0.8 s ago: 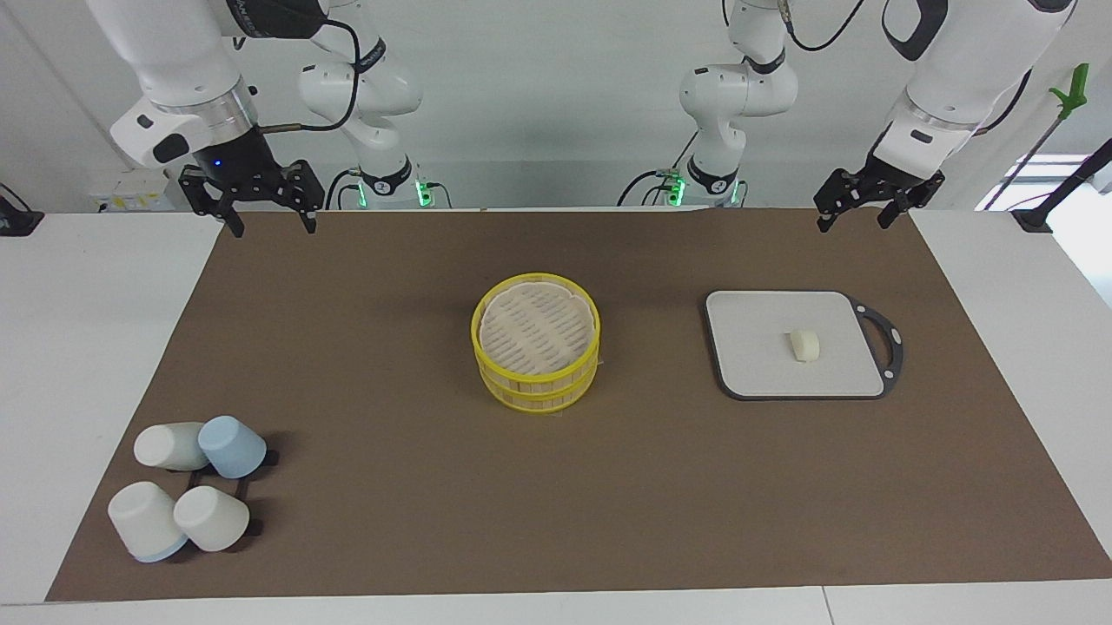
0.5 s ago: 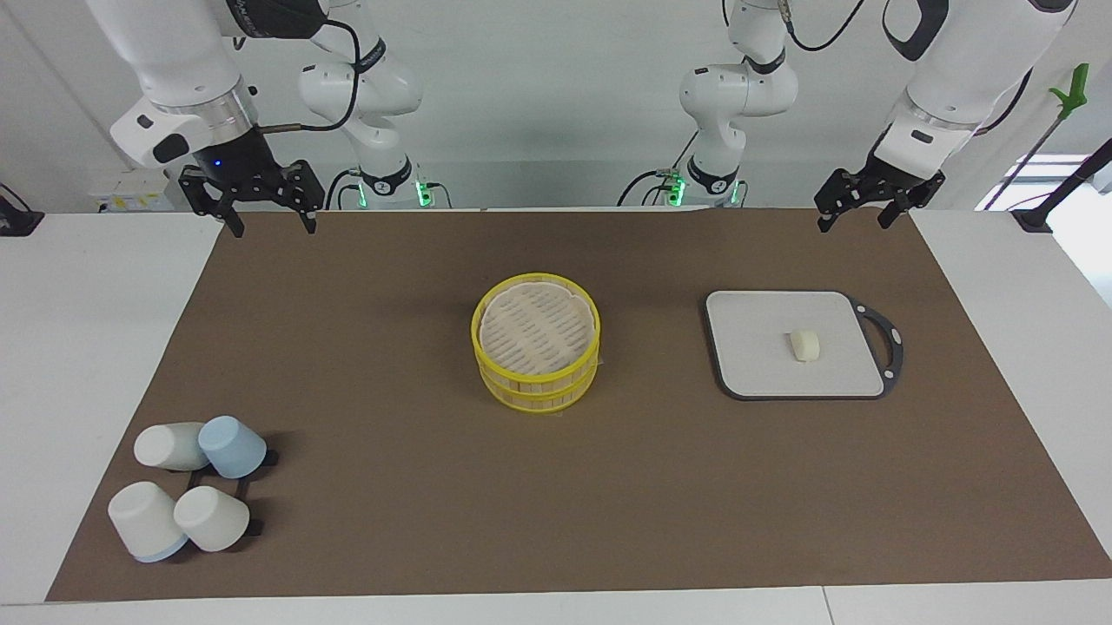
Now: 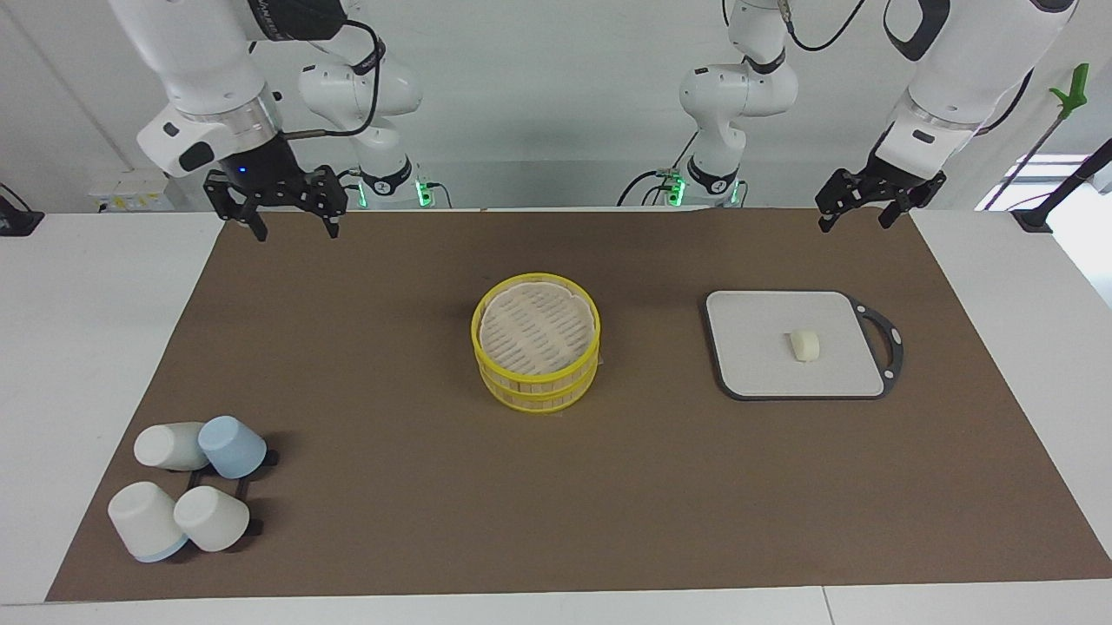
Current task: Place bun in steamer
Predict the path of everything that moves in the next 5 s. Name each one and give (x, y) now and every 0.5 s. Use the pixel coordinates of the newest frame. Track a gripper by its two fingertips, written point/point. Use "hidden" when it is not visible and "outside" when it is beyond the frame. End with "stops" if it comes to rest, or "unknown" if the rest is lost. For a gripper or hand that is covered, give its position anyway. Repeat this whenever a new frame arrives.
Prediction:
yellow-rimmed steamer lid: (537, 332) (537, 332) (537, 332) (537, 332) (537, 331) (510, 325) (398, 325) (275, 337) (247, 341) (256, 339) (304, 332)
small white bun: (804, 345) (804, 345) (804, 345) (805, 346) (807, 347) (822, 337) (764, 316) (627, 312) (558, 333) (551, 345) (549, 345)
robot's left gripper: (827, 228)/(883, 223) (829, 252)/(881, 247) (801, 321)/(847, 318) (785, 342)/(829, 340) (795, 350)/(810, 349) (807, 343)/(823, 342) (747, 317)/(764, 312) (580, 312)/(596, 306) (545, 345)/(560, 340) (535, 351)/(564, 344) (620, 316)/(666, 298)
robot's right gripper: (328, 248)/(394, 246) (551, 285)/(607, 287) (578, 331)/(628, 331) (576, 321)/(611, 320) (585, 319)/(600, 319) (580, 311)/(585, 311) (457, 312)/(462, 310) (307, 304)/(312, 302) (324, 307)/(330, 305) (325, 305)/(330, 303) (344, 307)/(350, 305)

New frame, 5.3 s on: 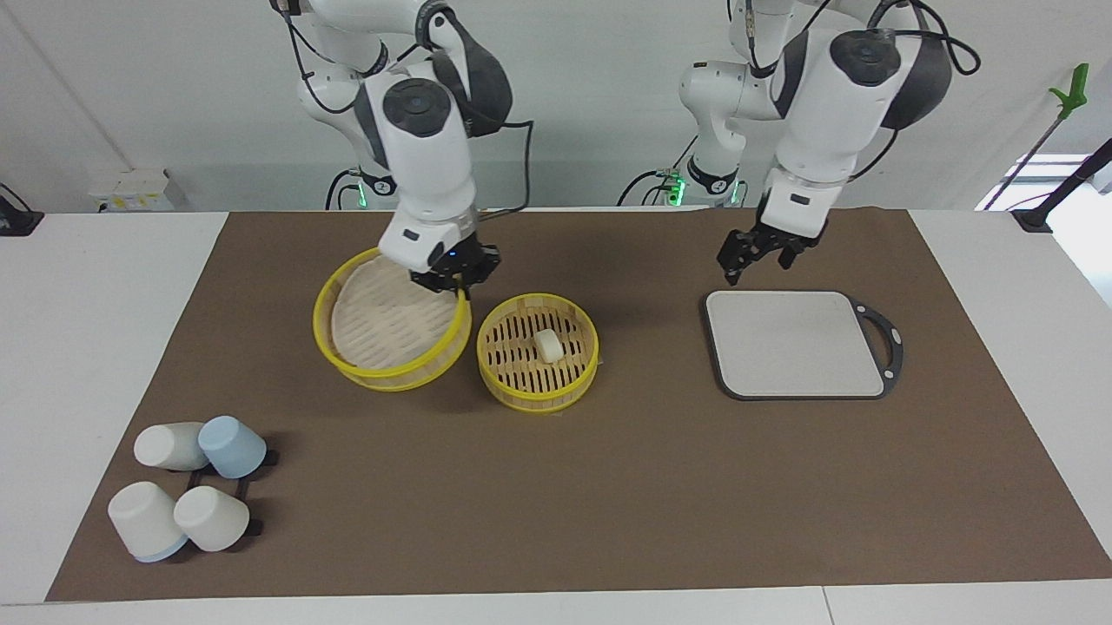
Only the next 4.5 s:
yellow-rimmed steamer lid: (391, 319) (520, 326) (534, 328) stops
robot's left gripper: (733, 282)/(782, 267) (815, 267)/(868, 259) (822, 247)/(876, 239) (825, 228)/(880, 222) stops
robot's right gripper: (454, 299)/(459, 298) (581, 307)/(586, 305) (592, 312)/(597, 310) (587, 315)/(592, 314) (589, 314)/(594, 313) (590, 316)/(597, 313) (575, 314)/(617, 303) (397, 268)/(459, 267) (283, 223)/(348, 220) (273, 232)/(338, 230)

